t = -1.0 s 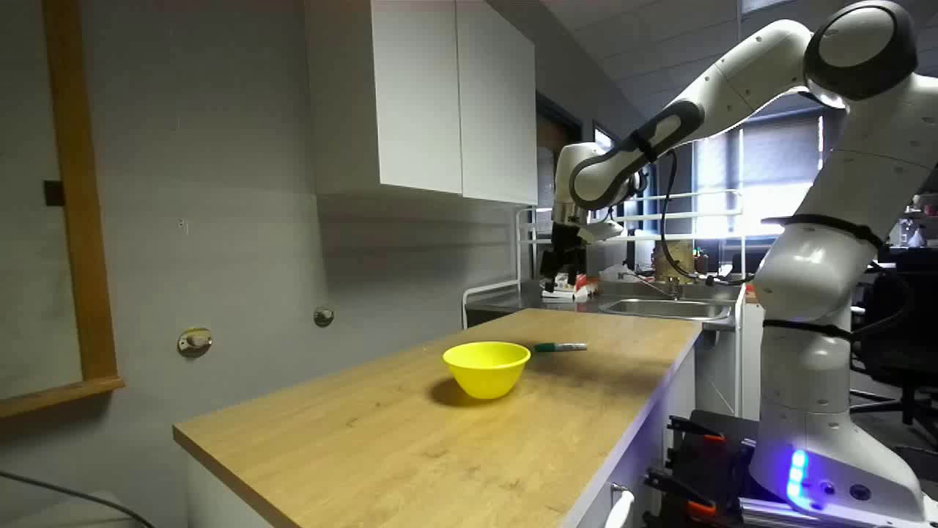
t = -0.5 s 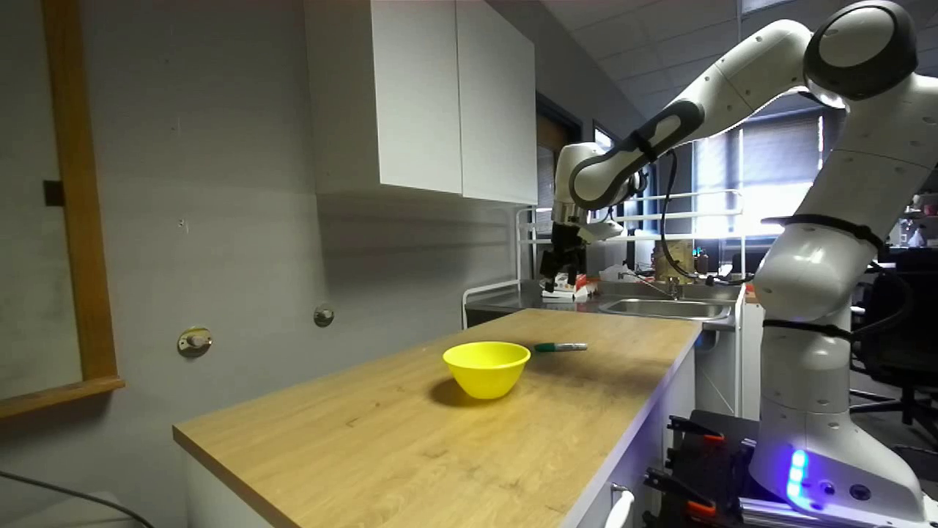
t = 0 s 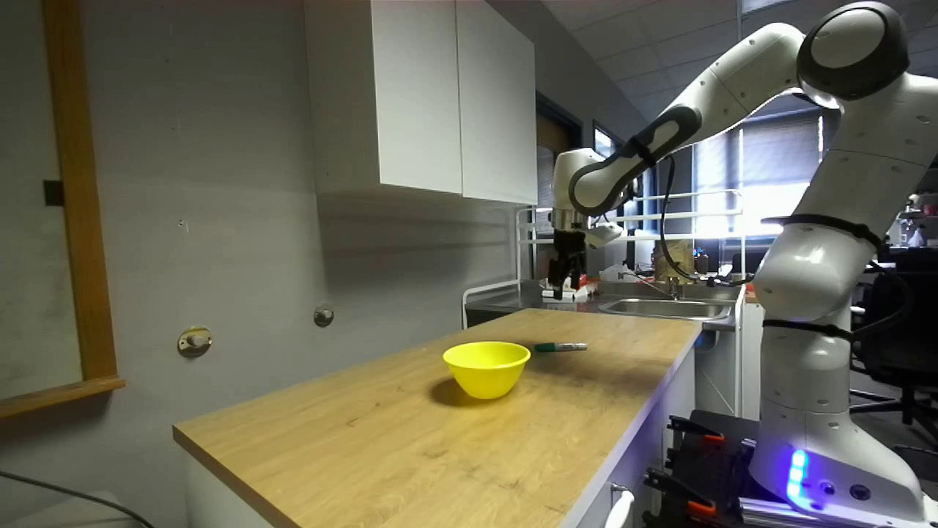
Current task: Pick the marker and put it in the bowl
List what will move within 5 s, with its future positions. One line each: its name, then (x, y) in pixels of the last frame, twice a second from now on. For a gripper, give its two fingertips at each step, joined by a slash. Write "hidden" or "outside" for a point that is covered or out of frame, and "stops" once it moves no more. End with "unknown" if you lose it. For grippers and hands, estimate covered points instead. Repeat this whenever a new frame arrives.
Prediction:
green marker: (560, 348) (560, 348) (560, 348) (560, 348) (560, 347) (561, 346) (559, 344) (542, 324) (526, 305) (520, 305) (510, 304)
gripper: (574, 286)/(558, 296) (587, 303)/(582, 316) (585, 316)/(585, 326) (573, 322)/(575, 330) (566, 338)/(568, 345) (559, 343)/(559, 348) (558, 343)/(558, 345) (540, 325)/(538, 327) (521, 298)/(517, 301) (519, 299)/(514, 301) (509, 302)/(504, 304)

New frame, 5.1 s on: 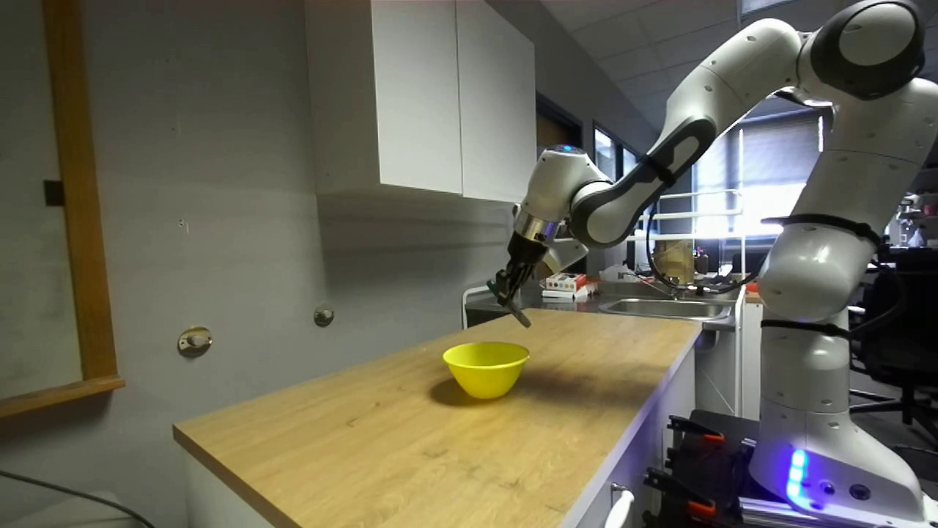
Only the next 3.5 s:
green marker: (509, 304) (502, 304) (501, 317) (500, 326) (487, 313) (467, 310) (463, 320) (460, 327)
gripper: (507, 299)/(502, 302) (500, 297)/(495, 299) (501, 323)/(497, 326) (498, 323)/(494, 326) (486, 308)/(482, 311) (459, 305)/(455, 308) (451, 319)/(446, 322) (460, 325)/(454, 329)

